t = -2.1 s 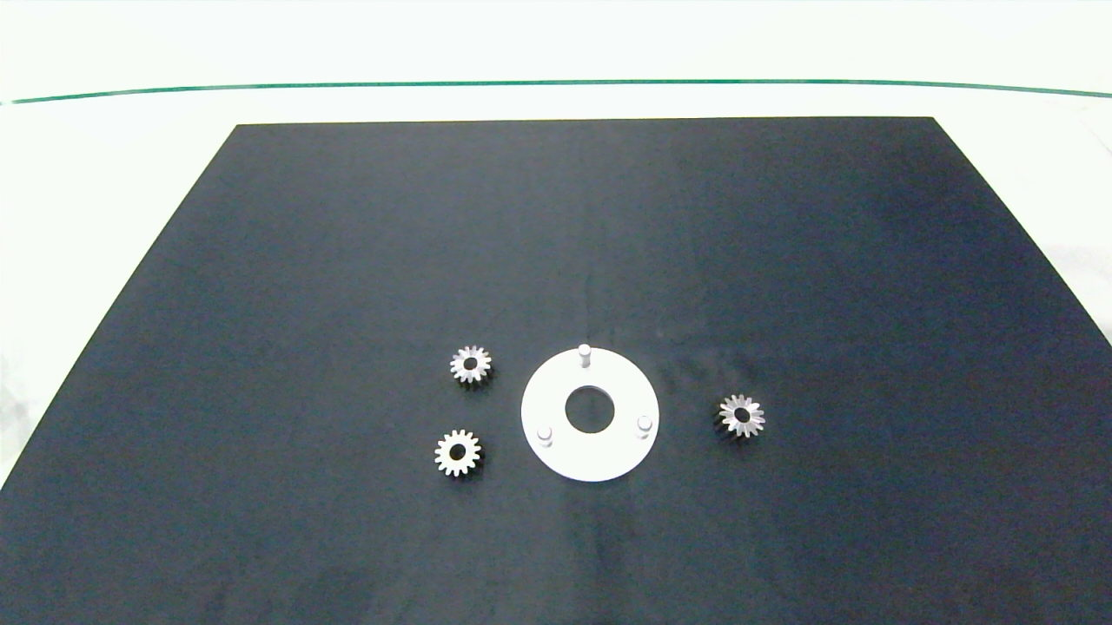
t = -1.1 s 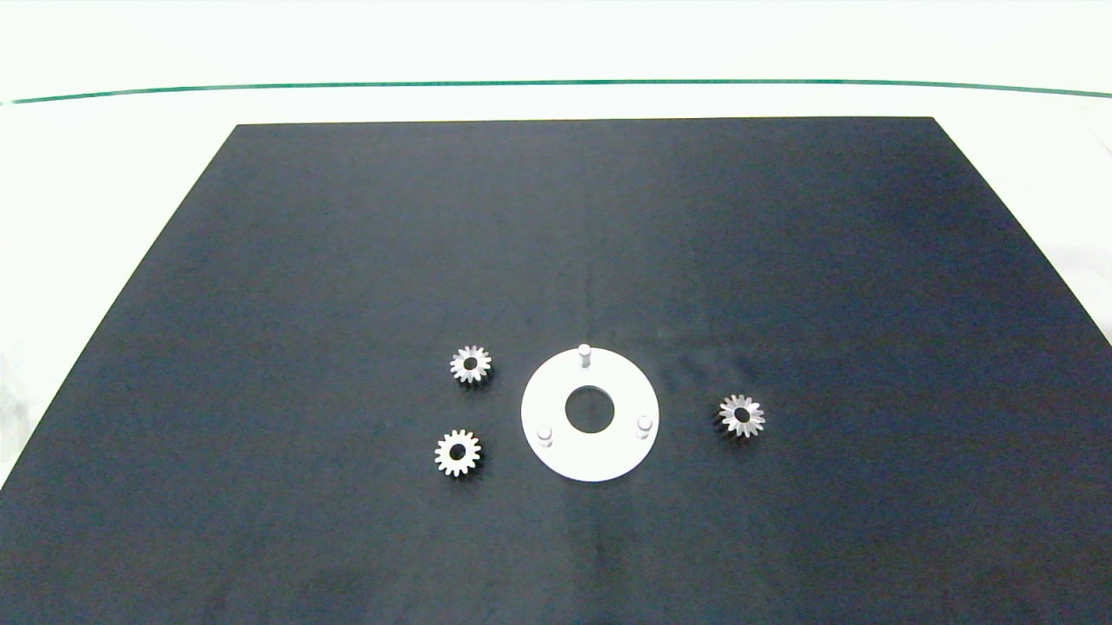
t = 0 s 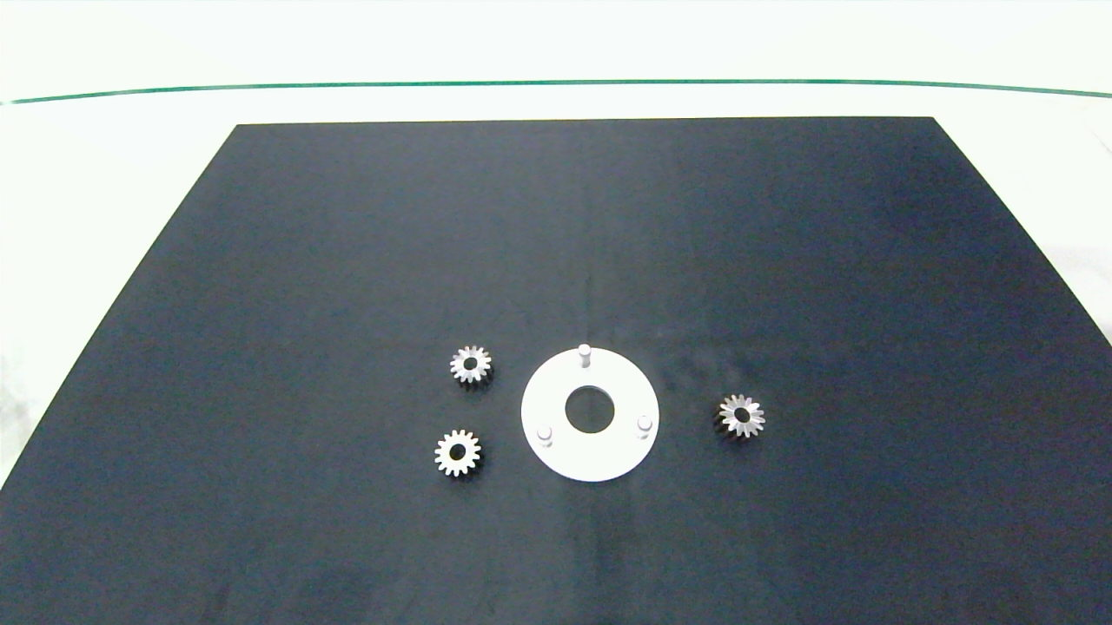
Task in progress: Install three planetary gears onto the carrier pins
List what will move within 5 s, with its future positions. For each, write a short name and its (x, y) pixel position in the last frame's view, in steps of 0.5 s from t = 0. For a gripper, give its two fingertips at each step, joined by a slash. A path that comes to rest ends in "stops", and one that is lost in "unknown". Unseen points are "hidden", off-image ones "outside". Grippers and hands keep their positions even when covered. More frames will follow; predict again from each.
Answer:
robot's left gripper: outside outside outside outside outside/(15, 528) outside outside outside outside stops
robot's right gripper: outside outside outside outside (894, 419)/(976, 351) (765, 446)/(824, 364) (746, 451)/(802, 373) (736, 440)/(792, 372) (720, 440)/(774, 373) (716, 445)/(762, 384) (716, 440)/(753, 391)

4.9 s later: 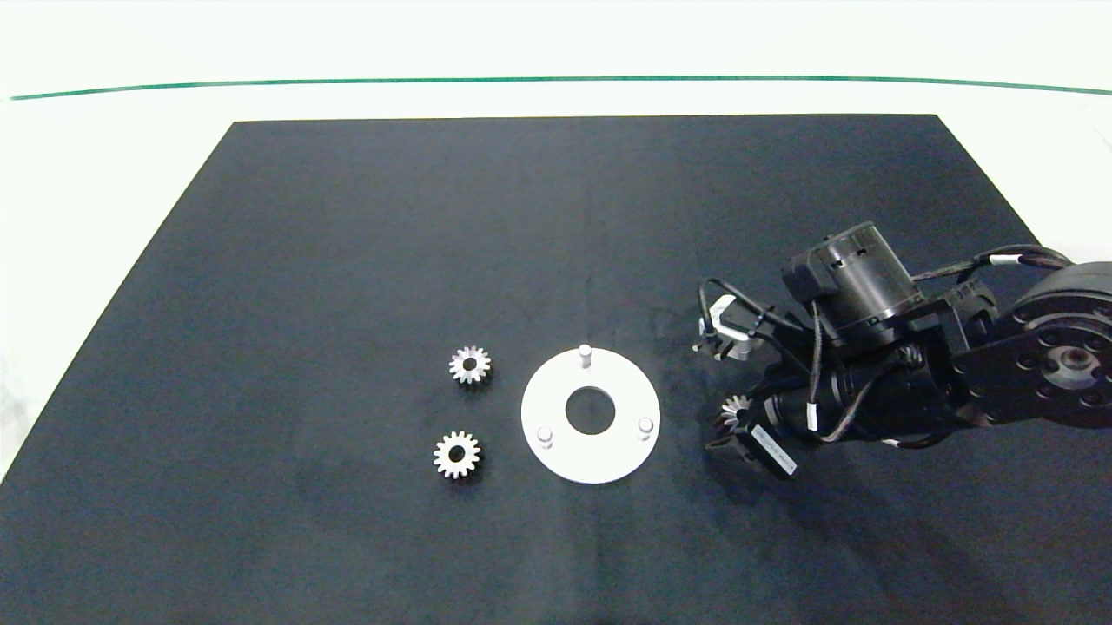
small silver gear: (742, 417) (742, 417) (742, 417) (742, 417) (745, 382) (682, 375) (655, 397) (651, 405) (648, 410) stops
robot's right gripper: (716, 441)/(755, 390) (719, 435)/(749, 395) (724, 430)/(746, 400) (729, 426)/(744, 407) (740, 389)/(746, 380) (680, 368)/(686, 358) (649, 401)/(654, 391) (645, 407)/(650, 397) (641, 412)/(647, 401) stops

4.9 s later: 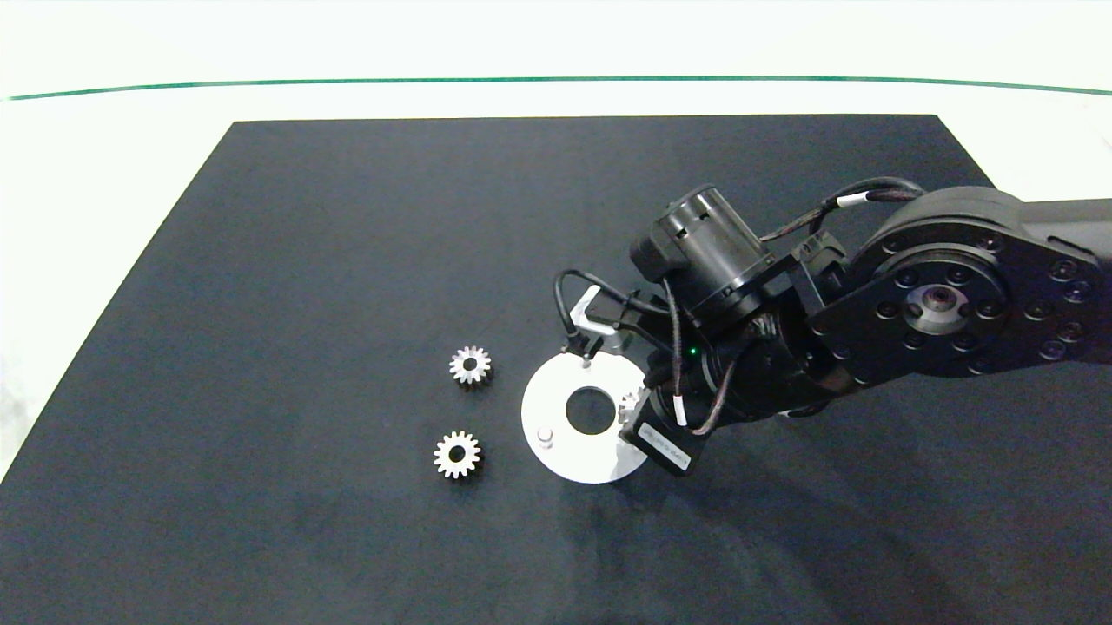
robot's left gripper: outside outside outside outside outside (65, 394)/(179, 471) (312, 413)/(393, 486) (395, 422)/(471, 500) (437, 427)/(509, 504) (434, 426)/(503, 501) (442, 424)/(506, 489)
robot's right gripper: (635, 413)/(640, 403) (638, 416)/(643, 406) (639, 419)/(644, 409) (616, 462)/(663, 374) (648, 448)/(702, 360) (913, 395)/(1005, 310) outside outside outside stops

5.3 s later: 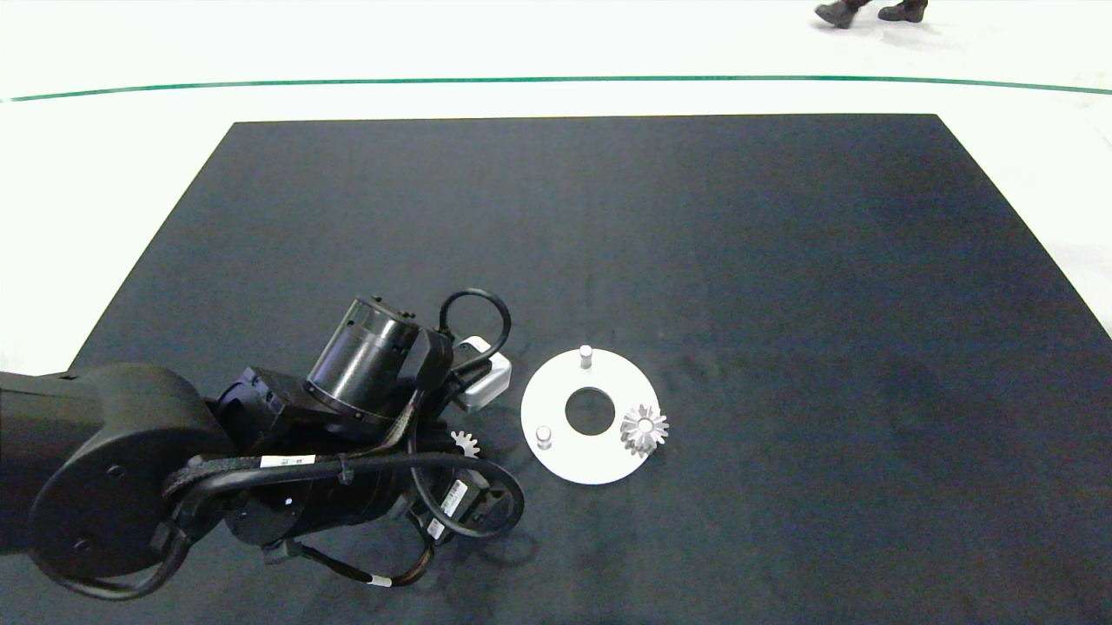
small silver gear: (457, 455) (459, 456) (460, 457) (464, 462) (466, 437) (490, 406) (526, 404) (538, 420) stops
robot's left gripper: (443, 433)/(499, 494) (447, 440)/(493, 490) (453, 447)/(488, 486) (458, 453)/(482, 480) (461, 454)/(477, 470) (485, 401)/(502, 421) (528, 390)/(545, 411) (534, 412)/(550, 433) (539, 428)/(553, 450) stops

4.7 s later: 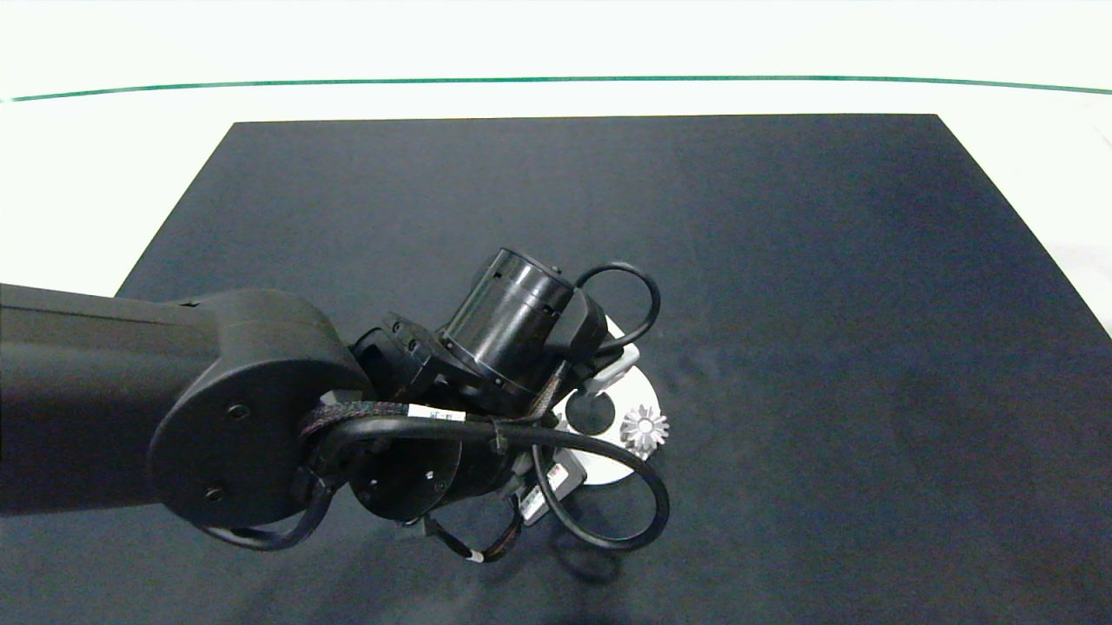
robot's left gripper: (542, 424)/(557, 445) (542, 425)/(556, 446) (549, 419)/(563, 440) (536, 420)/(550, 440) (523, 404)/(561, 458) (513, 386)/(577, 475) (487, 290)/(569, 354) (457, 324)/(538, 369) (457, 334)/(534, 377) (435, 338)/(511, 380) (431, 342)/(498, 378)

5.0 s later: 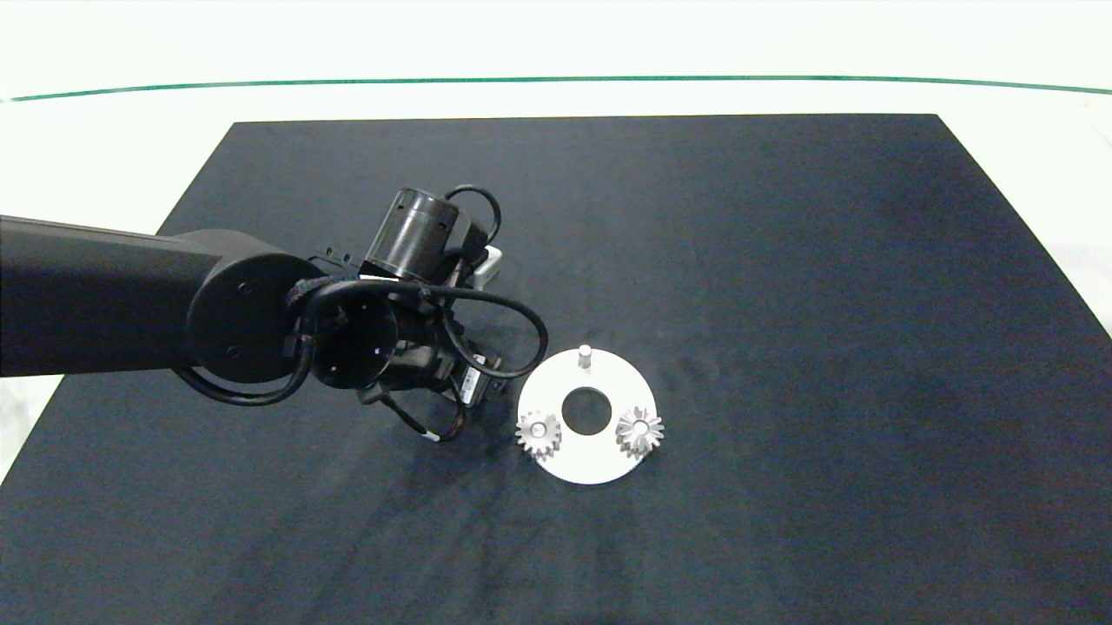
robot's left gripper: (431, 342)/(498, 378) (443, 351)/(498, 383) (455, 359)/(497, 384) (462, 359)/(493, 377) (469, 361)/(487, 372) (516, 332)/(533, 342) (486, 312)/(568, 360) (455, 307)/(537, 350) (447, 313)/(530, 351) (430, 324)/(512, 356) (419, 333)/(498, 364)

